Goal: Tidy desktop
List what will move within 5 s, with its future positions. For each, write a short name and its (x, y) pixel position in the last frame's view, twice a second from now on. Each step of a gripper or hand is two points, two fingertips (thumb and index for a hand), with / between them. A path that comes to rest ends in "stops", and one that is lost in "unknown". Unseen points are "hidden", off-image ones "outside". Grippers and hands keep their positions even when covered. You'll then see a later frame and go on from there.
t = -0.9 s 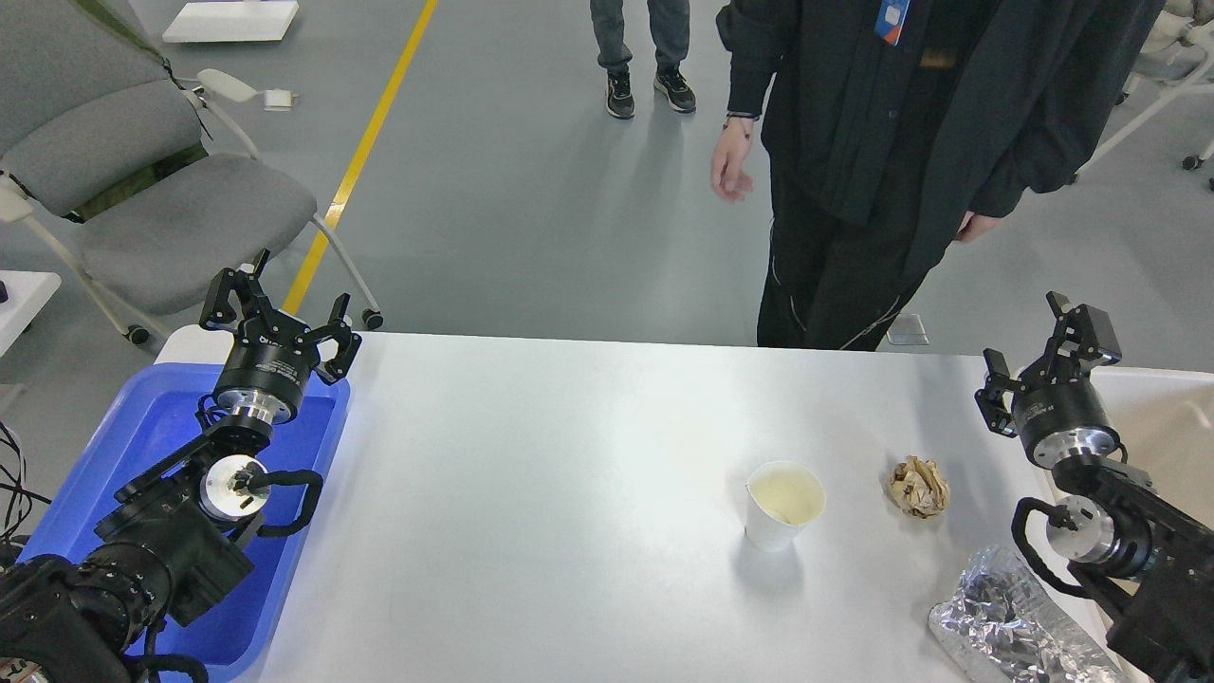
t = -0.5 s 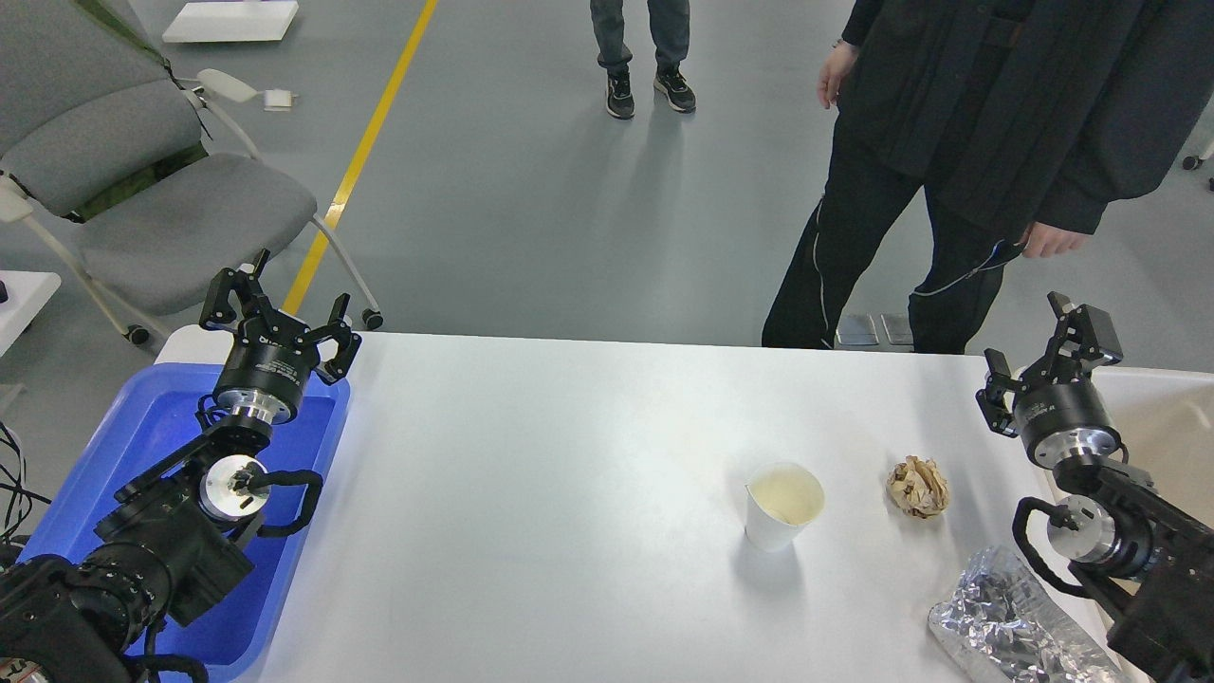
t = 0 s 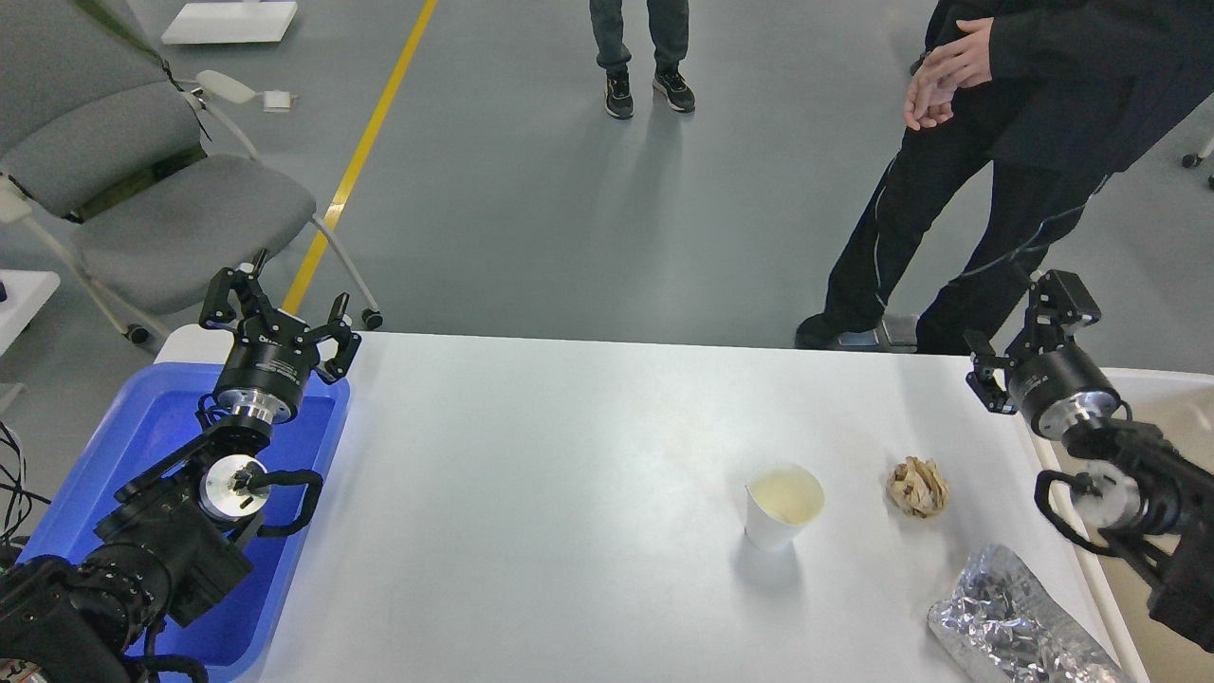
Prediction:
white paper cup: (782, 508) (782, 508) (782, 508) (782, 508) (782, 508) (777, 505) (768, 500) (779, 422) (805, 352) (908, 300) (1036, 358)
human hand on the left: (924, 93)/(910, 125) (939, 78)/(924, 90) (947, 66)/(930, 80) (952, 64)/(937, 80) (960, 63)/(948, 83) (971, 54)/(956, 73) (995, 60)/(979, 81) (1013, 67)/(998, 89) (992, 71)/(981, 92) outside outside
human hand on the right: (958, 23)/(920, 68) (969, 19)/(957, 33) (969, 23)/(968, 41) (973, 6)/(973, 21) (979, 9)/(978, 24) (996, 5)/(997, 20) (1000, 5)/(1000, 22) (1005, 7)/(1002, 27) (1023, 44)/(1022, 65) (1116, 116)/(1121, 137) outside
robot's right gripper: (1030, 252)/(985, 314) (919, 217)/(920, 283) (778, 330)/(827, 348) (743, 438)/(799, 416) (761, 471)/(813, 442) (778, 468)/(778, 468) (768, 468)/(768, 468) (782, 389)/(782, 389) (797, 301)/(797, 301) (913, 263)/(913, 263) (1121, 303)/(1121, 303)

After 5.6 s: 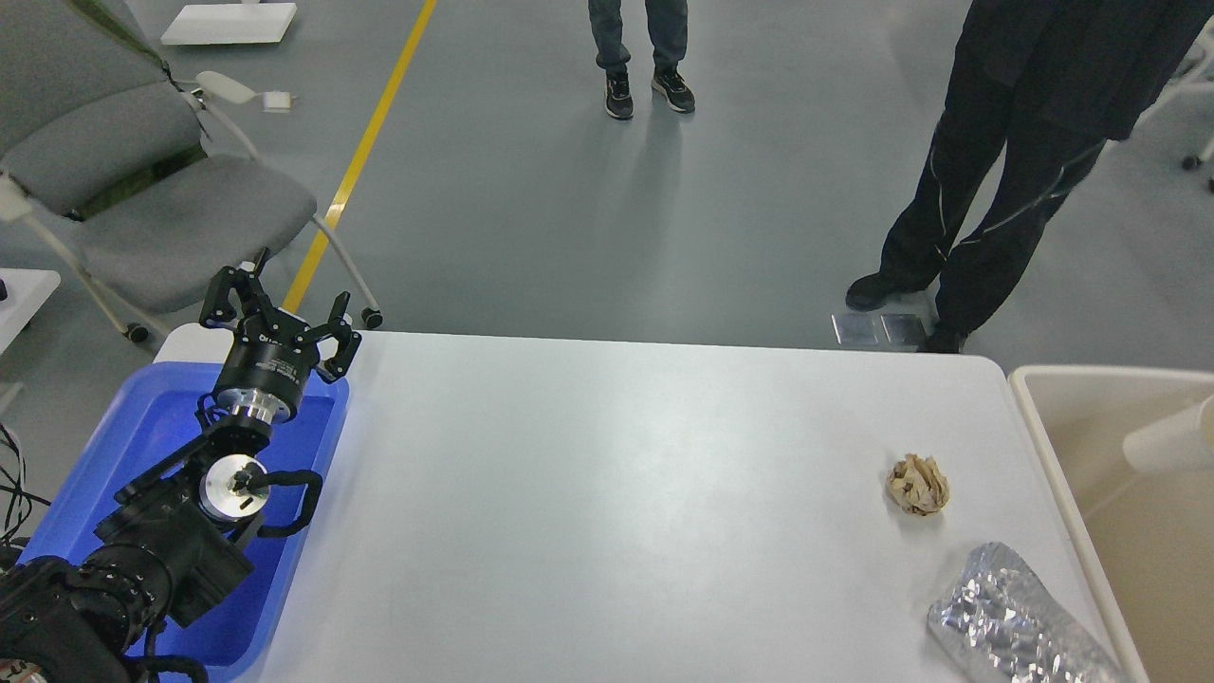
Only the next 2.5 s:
white paper cup: (1178, 438) (1197, 527) (1142, 575) hidden hidden hidden
robot's right gripper: outside outside outside outside (1162, 423)/(1148, 492) (1076, 294)/(1015, 347)

